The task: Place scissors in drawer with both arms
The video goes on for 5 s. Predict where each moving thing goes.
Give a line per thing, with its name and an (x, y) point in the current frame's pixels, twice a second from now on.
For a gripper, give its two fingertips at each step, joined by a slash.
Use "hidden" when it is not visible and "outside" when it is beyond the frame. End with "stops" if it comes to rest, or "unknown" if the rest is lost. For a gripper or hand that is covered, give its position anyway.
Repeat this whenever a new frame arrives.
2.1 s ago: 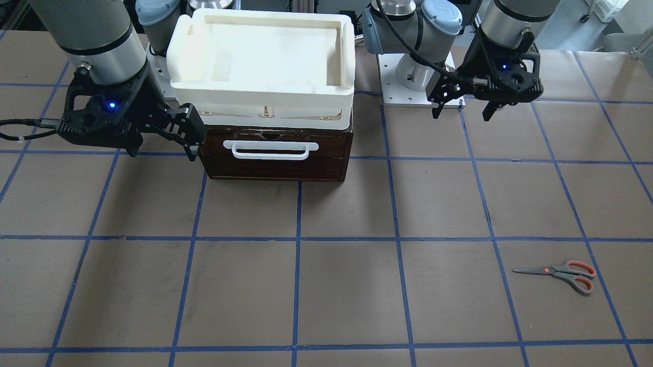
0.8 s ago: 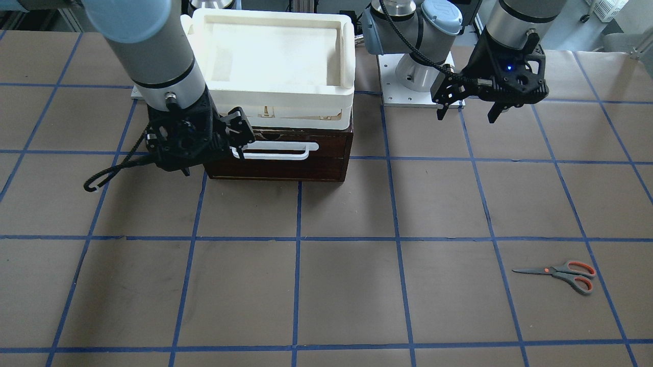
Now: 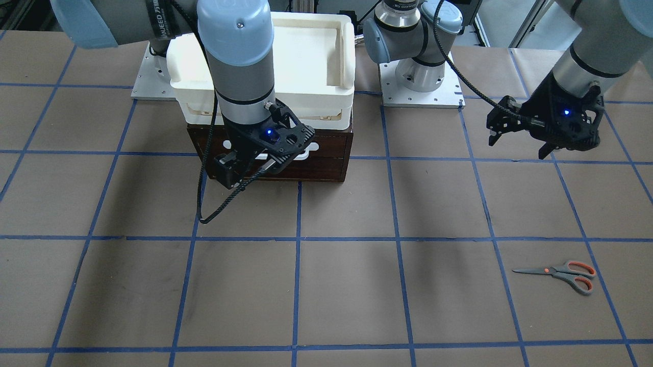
robot's left gripper: (536, 157)/(491, 145) (554, 195)/(514, 171) (565, 233)/(535, 200) (576, 257)/(552, 223) (575, 278)/(557, 243) (566, 285)/(552, 251) (562, 290)/(550, 256) (560, 289)/(551, 262) (558, 283)/(554, 269) (561, 286)/(556, 272) (562, 288)/(558, 273)
robot's right gripper: (275, 156)/(241, 186) (288, 152)/(269, 189) (282, 149)/(274, 188) (275, 150)/(276, 190) (271, 149)/(272, 188) (270, 150)/(272, 189) (271, 150)/(272, 189) (271, 147)/(272, 185) (272, 149)/(272, 187) (271, 150)/(271, 188) (271, 154)/(272, 192)

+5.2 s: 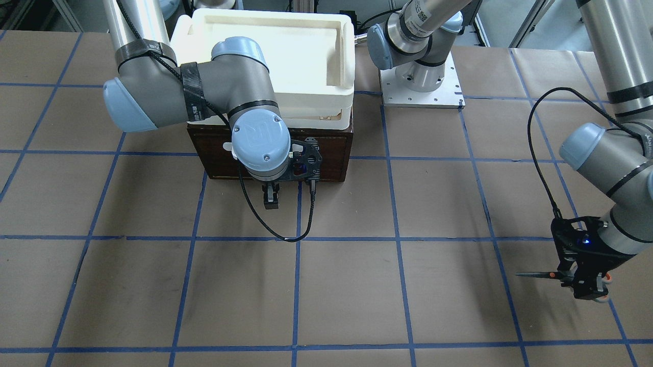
orange-handled scissors: (573, 278) (571, 279) (569, 279) (565, 280) (560, 280) (552, 280) (544, 279) (536, 278) (520, 272) (501, 263) (478, 252)
wooden drawer with white handle: (273, 143) (273, 145) (272, 148) (271, 152) (270, 158) (269, 164) (268, 170) (267, 177) stops
robot's left gripper: (562, 288)/(557, 272) (560, 287)/(556, 272) (558, 288)/(554, 273) (550, 290)/(546, 275) (545, 290)/(541, 274) (544, 290)/(540, 274) (540, 289)/(536, 274) (525, 290)/(521, 274) (510, 284)/(506, 268) (492, 274)/(489, 258) (470, 262)/(467, 245)
robot's right gripper: (271, 156)/(272, 194) (269, 164)/(270, 203) (268, 174)/(269, 213) (269, 186)/(270, 226) (268, 198)/(268, 239) (265, 212)/(264, 253) (266, 223)/(266, 266) (264, 230)/(263, 273) (263, 234)/(262, 277) stops

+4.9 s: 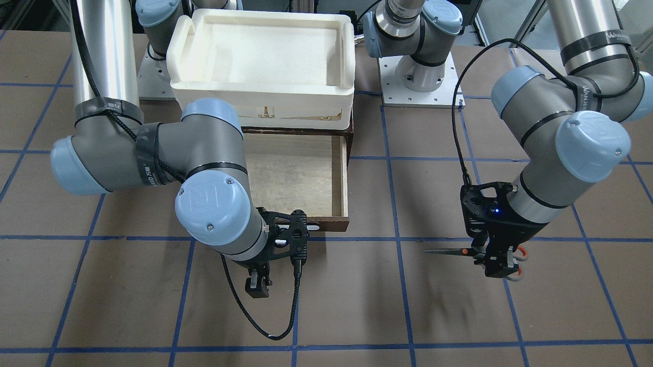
orange-handled scissors: (487, 256) (448, 238) (410, 219) (371, 201) (328, 186) (315, 185) (308, 186) (302, 187) stops
robot's left gripper: (476, 265)/(473, 249) (447, 250)/(444, 233) (411, 230)/(410, 214) (359, 211)/(359, 195) (316, 193)/(318, 179) (294, 182)/(298, 168) (292, 179)/(295, 166) (293, 182)/(295, 163) (302, 180)/(290, 151) (385, 181)/(341, 158) (446, 161)/(397, 152)
robot's right gripper: (268, 237)/(266, 281) (253, 217)/(248, 264) (205, 174)/(180, 222) (173, 102)/(125, 139) (166, 94)/(106, 116) (164, 93)/(104, 107) (158, 89)/(99, 98) (151, 90)/(92, 93) (149, 89)/(90, 92) (149, 89)/(89, 91) (166, 91)/(109, 91)

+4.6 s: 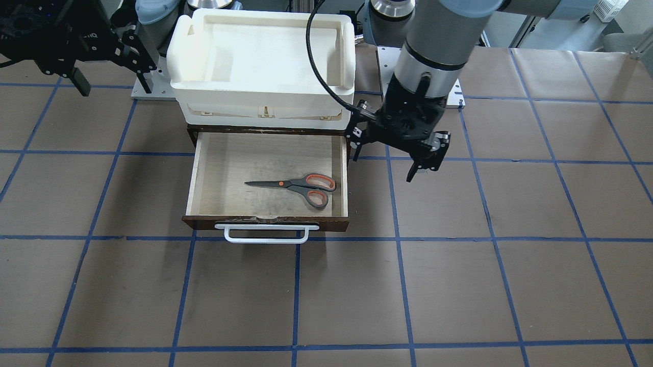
robot's left gripper: (403, 178)/(355, 158) (451, 157)/(403, 148) (482, 142)/(433, 139) (481, 132)/(434, 130) (478, 126)/(431, 123) stops
robot's right gripper: (150, 89)/(91, 91) (171, 91)/(113, 91) (174, 102)/(118, 100) (176, 109)/(120, 105) stops

